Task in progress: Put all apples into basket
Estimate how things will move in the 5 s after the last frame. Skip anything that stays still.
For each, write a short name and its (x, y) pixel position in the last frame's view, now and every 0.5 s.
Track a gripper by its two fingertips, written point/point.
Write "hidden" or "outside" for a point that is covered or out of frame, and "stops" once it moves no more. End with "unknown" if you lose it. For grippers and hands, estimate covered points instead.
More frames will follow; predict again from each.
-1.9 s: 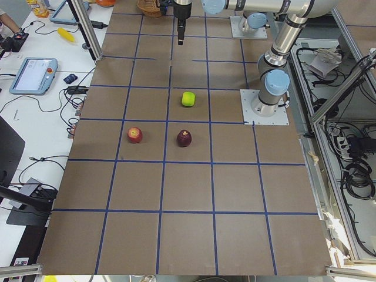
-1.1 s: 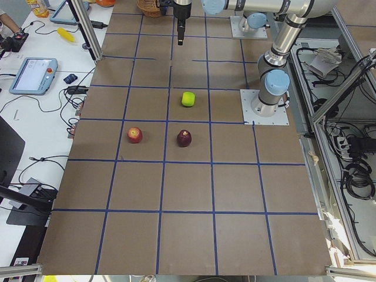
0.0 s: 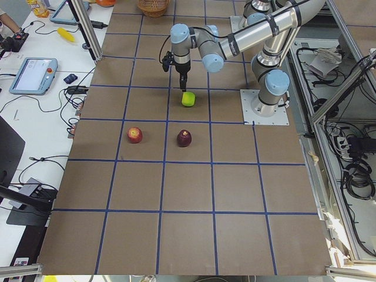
green apple: (188, 99) (188, 99) (188, 99) (187, 95) (182, 82) (177, 70) (174, 62) (173, 59) (171, 56) hidden hidden
robot's left gripper: (185, 94)/(186, 82) (186, 100)/(188, 89) (186, 104)/(188, 92) (185, 104)/(187, 94) (179, 90)/(176, 80) (177, 70)/(171, 61) (175, 61)/(169, 53) (175, 61)/(169, 53) (175, 60)/(169, 50) (171, 64)/(166, 53) (168, 83)/(168, 71)
robot's right gripper: outside outside outside outside outside outside outside outside outside (177, 8)/(177, 1) (172, 29)/(169, 22)

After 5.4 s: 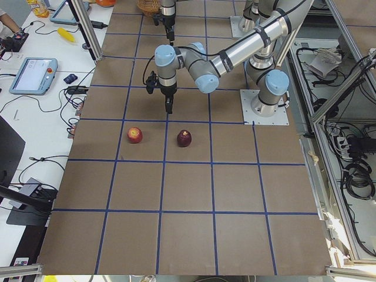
green apple: hidden hidden (171, 55) (170, 55) (164, 32) (156, 5) hidden hidden hidden hidden hidden
dark red apple: (184, 138) (184, 138) (184, 138) (184, 138) (182, 128) (180, 115) (177, 93) (175, 72) (174, 58) stops
robot's left gripper: (170, 112)/(172, 99) (176, 132)/(179, 118) (180, 141)/(184, 127) (181, 145)/(185, 131) (182, 143)/(184, 130) (178, 121)/(179, 110) (175, 93)/(174, 83) (175, 72)/(171, 63) (176, 61)/(171, 52) (176, 61)/(171, 53) (173, 61)/(168, 50)
robot's right gripper: (172, 46)/(169, 40) (174, 54)/(171, 48) (174, 58)/(171, 52) (172, 59)/(169, 54) (166, 46)/(164, 40) (155, 7)/(157, 2) outside outside outside outside outside

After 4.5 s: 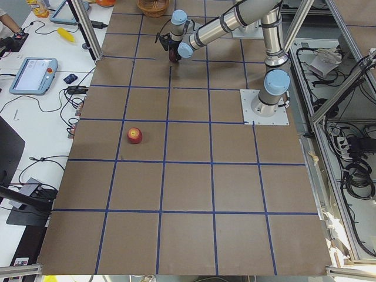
robot's left gripper: (176, 61)/(171, 53) (173, 61)/(168, 50) (167, 65)/(162, 54) (156, 86)/(155, 72) (137, 101)/(140, 88) (134, 126)/(137, 112) (132, 135)/(136, 121) (130, 142)/(135, 128) (133, 145)/(137, 131) stops
robot's right gripper: outside outside (156, 2)/outside (161, 25)/(163, 18) (168, 48)/(171, 41) (169, 56)/(172, 49) (172, 59)/(175, 51) (172, 60)/(175, 53) (169, 57)/(171, 51) (158, 28)/(162, 22) outside

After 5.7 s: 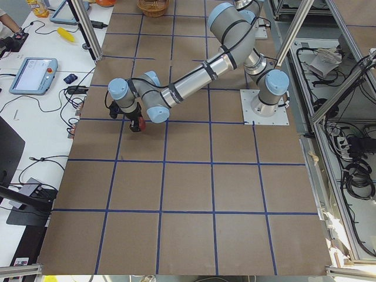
red-yellow apple: (138, 123) (147, 101) (155, 79) (160, 58) (167, 58) (170, 58) stops
robot's left gripper: (139, 130)/(141, 119) (151, 109)/(151, 98) (158, 84)/(156, 75) (164, 62)/(161, 54) (172, 58)/(168, 51) (174, 60)/(170, 51) (174, 53)/(171, 43) (180, 46)/(178, 35) (188, 43)/(185, 32) (186, 41)/(185, 29) (184, 42)/(184, 30)
robot's right gripper: outside (156, 1)/outside (156, 2)/outside (155, 1)/outside outside outside (159, 1)/outside (161, 14)/(161, 8) (167, 34)/(169, 27) (169, 52)/(173, 45) (170, 61)/(173, 53)

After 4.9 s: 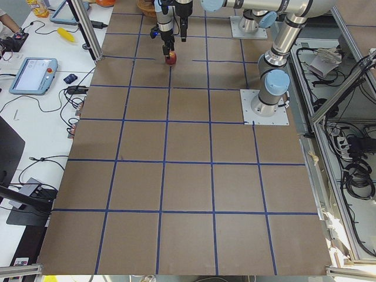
red-yellow apple: (170, 58) (170, 58) (170, 58) hidden hidden hidden (152, 3) stops
robot's right gripper: (169, 60)/(173, 52) (170, 63)/(174, 55) (169, 62)/(172, 55) (158, 32)/(163, 26) (154, 3)/outside (153, 1)/outside (154, 6)/(155, 0) (154, 8)/(156, 2) (154, 6)/outside outside outside

